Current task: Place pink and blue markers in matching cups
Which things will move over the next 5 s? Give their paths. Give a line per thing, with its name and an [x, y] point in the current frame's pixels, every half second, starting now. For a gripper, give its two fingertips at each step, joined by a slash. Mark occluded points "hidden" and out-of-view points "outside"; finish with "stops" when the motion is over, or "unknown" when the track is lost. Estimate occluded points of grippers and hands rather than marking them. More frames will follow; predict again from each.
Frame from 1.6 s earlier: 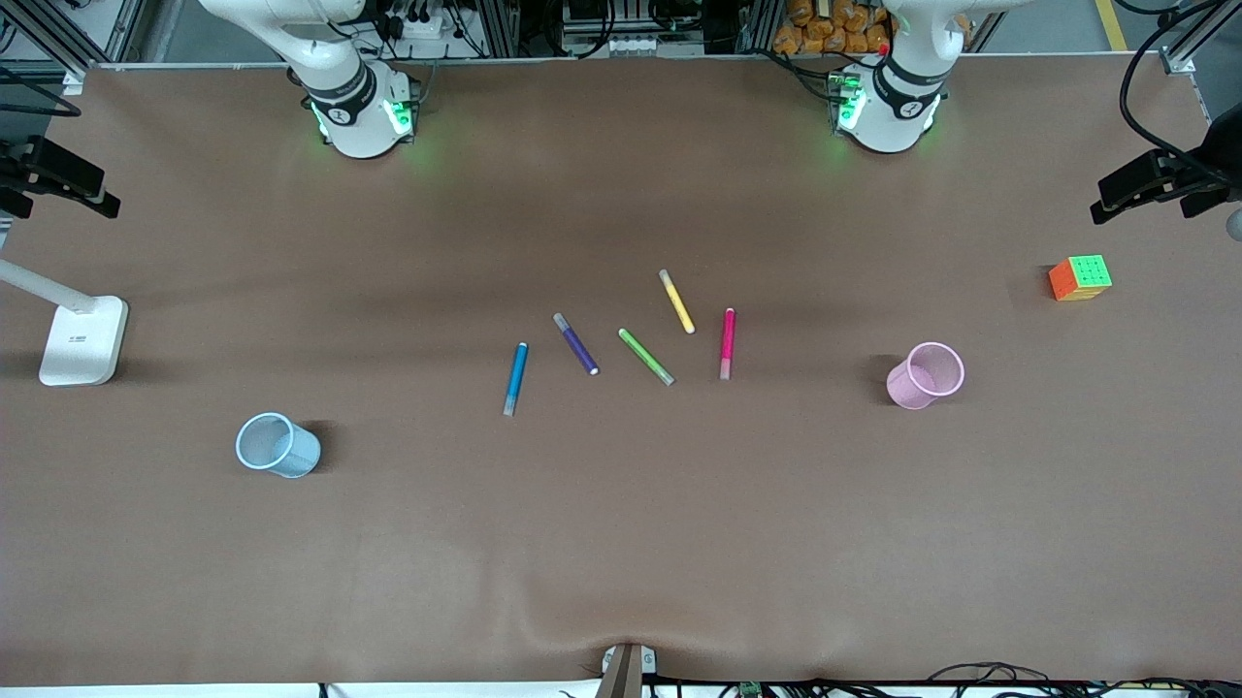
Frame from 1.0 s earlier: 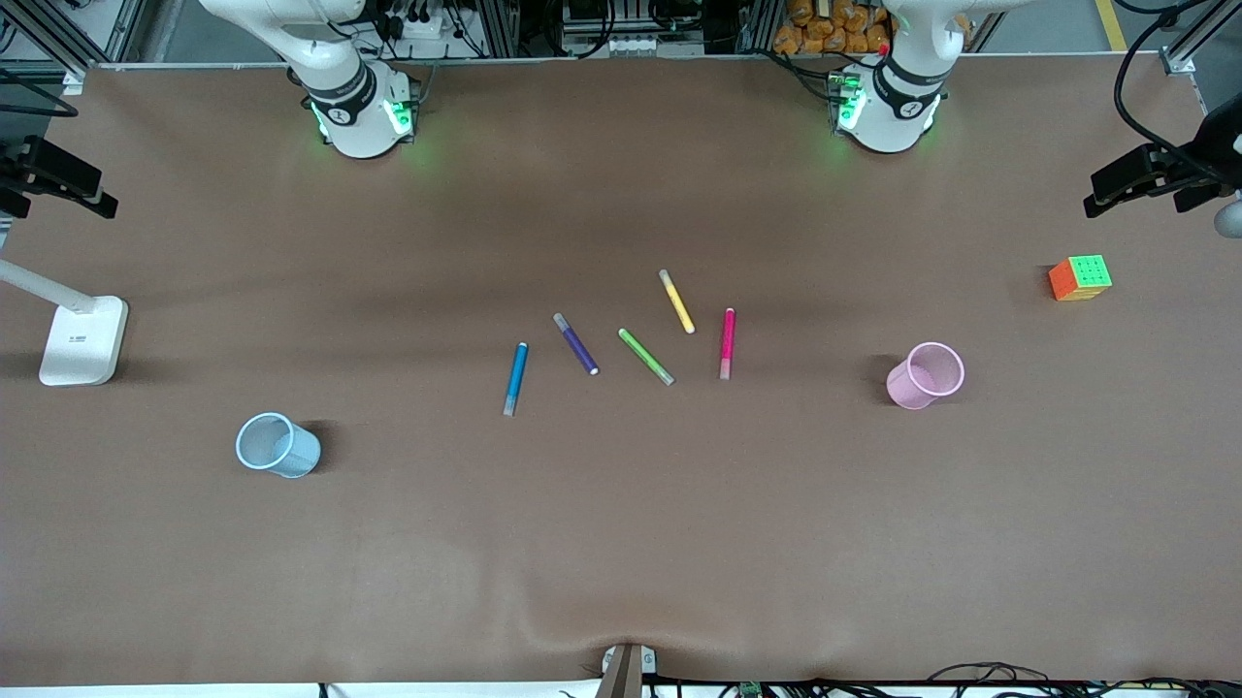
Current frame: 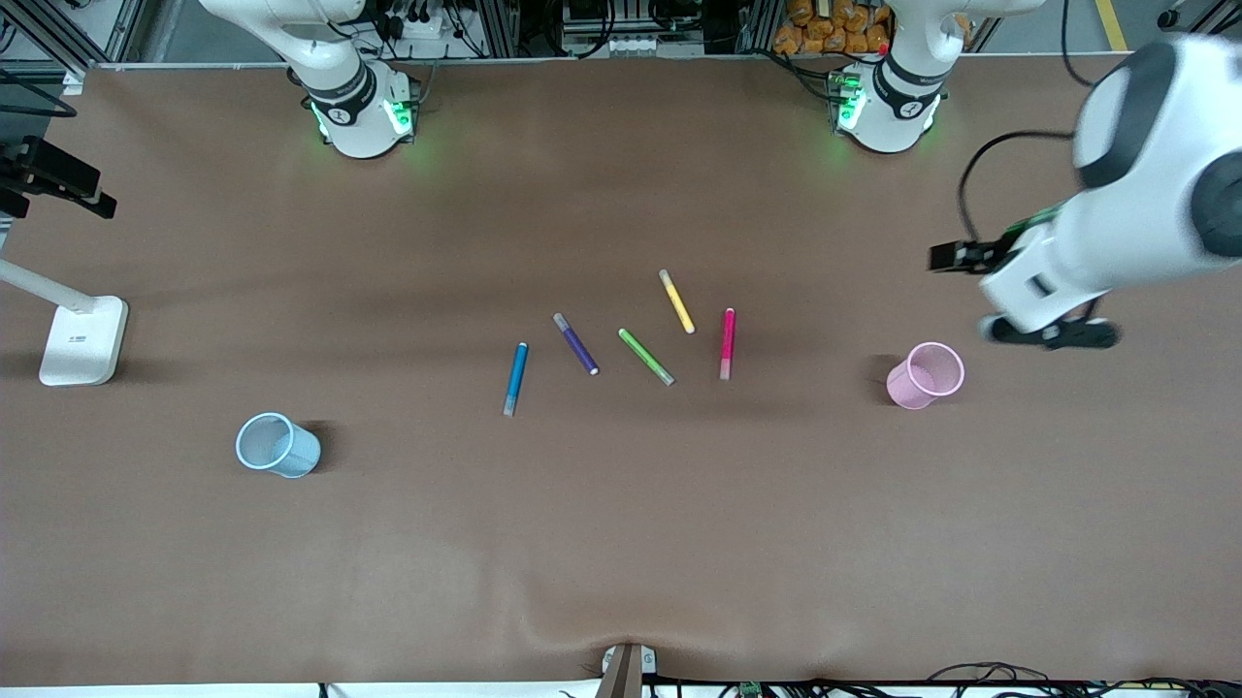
pink marker: [728, 343] [728, 343] [728, 343] [728, 343] [728, 343] hidden hidden hidden hidden hidden [957, 390]
robot's left gripper: [938, 269]/[1009, 272] [852, 306]/[917, 310] [781, 314]/[840, 315] [743, 329]/[797, 333] [721, 339]/[767, 344] [715, 348]/[751, 353] [720, 352]/[741, 354] [723, 354]/[732, 355] [736, 373]/[746, 374] [826, 394]/[837, 395] [950, 401]/[963, 402]
robot's right gripper: [30, 210]/[111, 210] [30, 210]/[111, 210] [17, 230]/[99, 234] [9, 261]/[92, 268] [16, 263]/[99, 269] [114, 273]/[191, 265] [141, 278]/[213, 268] [132, 283]/[202, 275] [238, 334]/[304, 319] [365, 358]/[425, 345] [418, 376]/[476, 373]

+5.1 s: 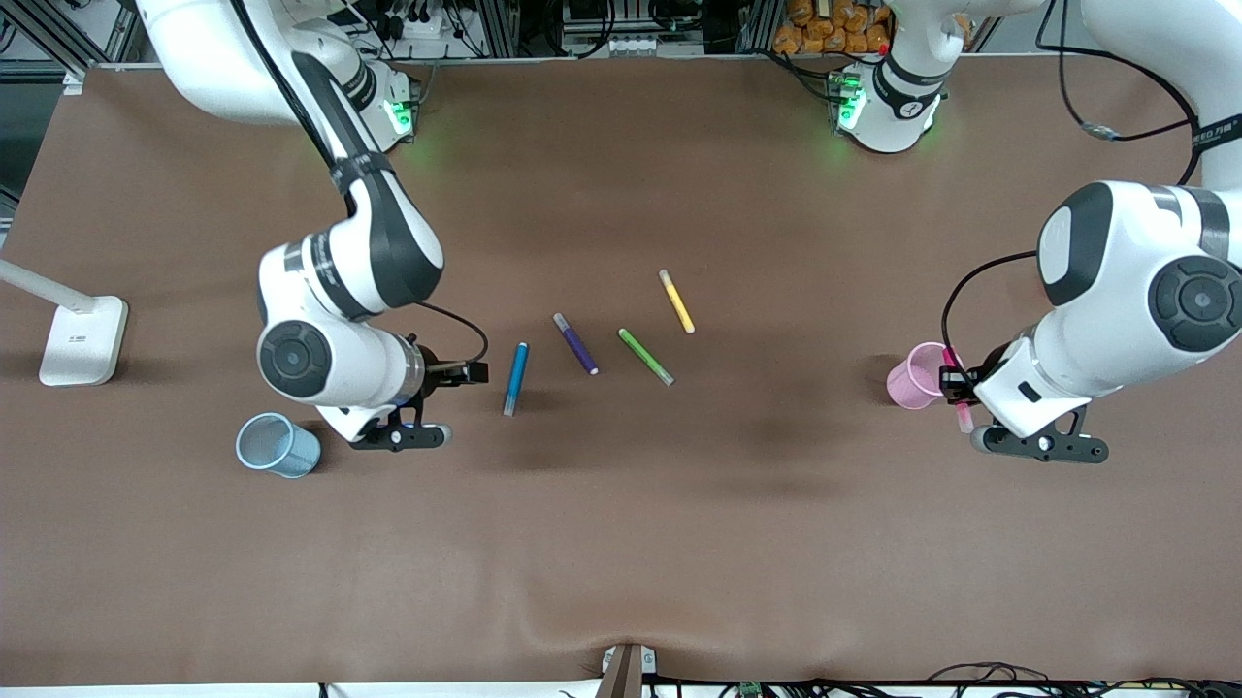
blue marker: [516, 378] [516, 378] [516, 378] [516, 378] hidden hidden hidden [408, 409] [386, 418] [340, 436] [289, 447]
robot's left gripper: [954, 400]/[967, 402] [988, 381]/[1002, 382] [975, 367]/[988, 369] [961, 377]/[973, 380] [949, 394]/[961, 396] [945, 396]/[956, 398] [940, 391]/[951, 393] [968, 393]/[979, 393] [965, 392]/[975, 392] [942, 391]/[951, 390] [932, 389]/[949, 389]
robot's right gripper: [421, 379]/[478, 376] [450, 407]/[503, 406] [473, 402]/[524, 398] [477, 402]/[527, 399] [489, 396]/[538, 397] [495, 401]/[523, 402] [501, 404]/[510, 403] [434, 431]/[444, 429] [391, 445]/[401, 441] [347, 462]/[356, 457] [308, 464]/[316, 456]

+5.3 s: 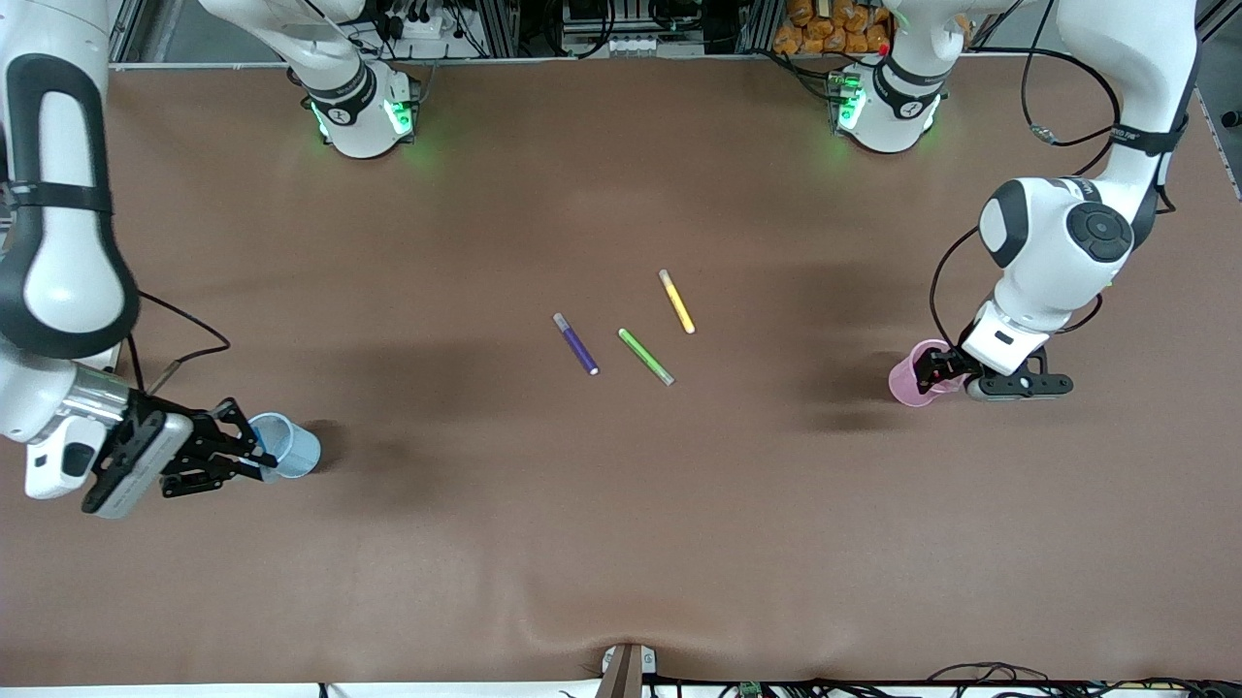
robot's left gripper: [925, 392]/[967, 390] [948, 386]/[1006, 383] [987, 363]/[1050, 359] [1048, 346]/[1115, 338] [1084, 341]/[1157, 332] [1082, 328]/[1156, 321] [1080, 312]/[1155, 305] [1071, 294]/[1148, 289] [1050, 259]/[1128, 256] [1047, 234]/[1123, 231] [1044, 223]/[1120, 218]
robot's right gripper: [267, 474]/[275, 464] [241, 471]/[248, 460] [275, 464]/[279, 453] [274, 460]/[277, 449] [273, 457]/[277, 443] [253, 474]/[270, 416] [207, 465]/[235, 402] [132, 408]/[189, 359] [63, 314]/[136, 286] [78, 229]/[153, 229] [60, 227]/[134, 230]

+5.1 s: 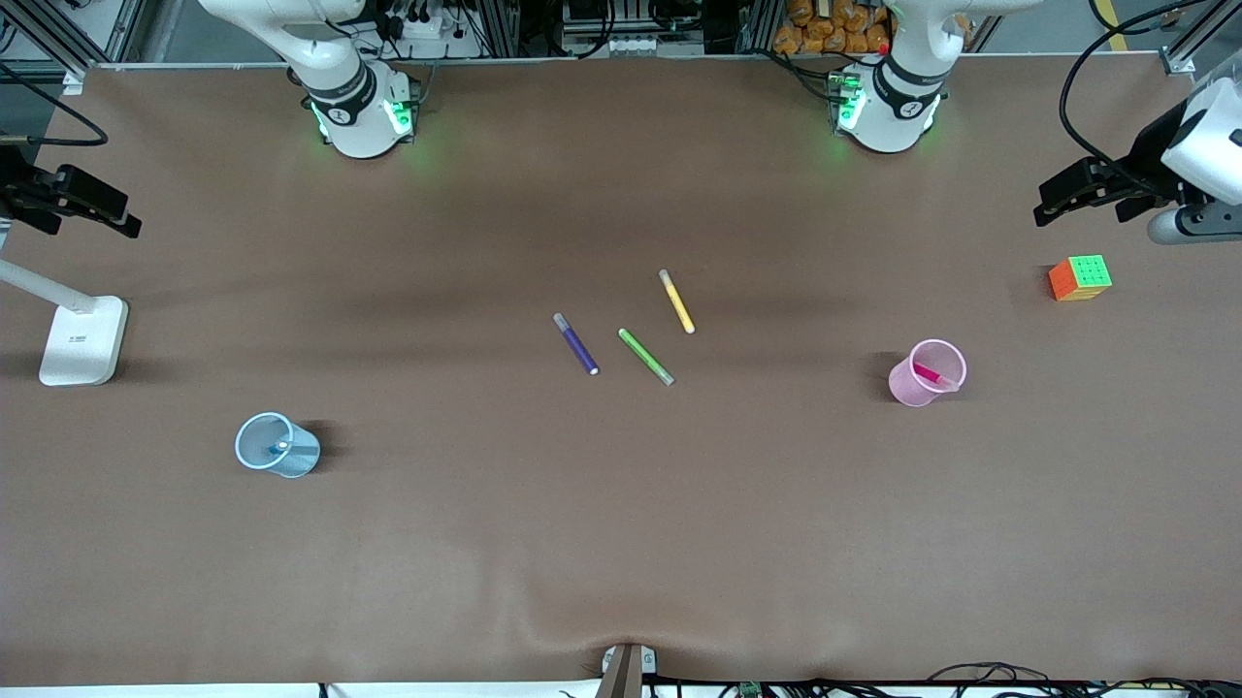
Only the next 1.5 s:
robot's left gripper: [1041, 223]/[1117, 218] [1045, 230]/[1122, 223] [1056, 236]/[1134, 229] [1055, 245]/[1134, 239]

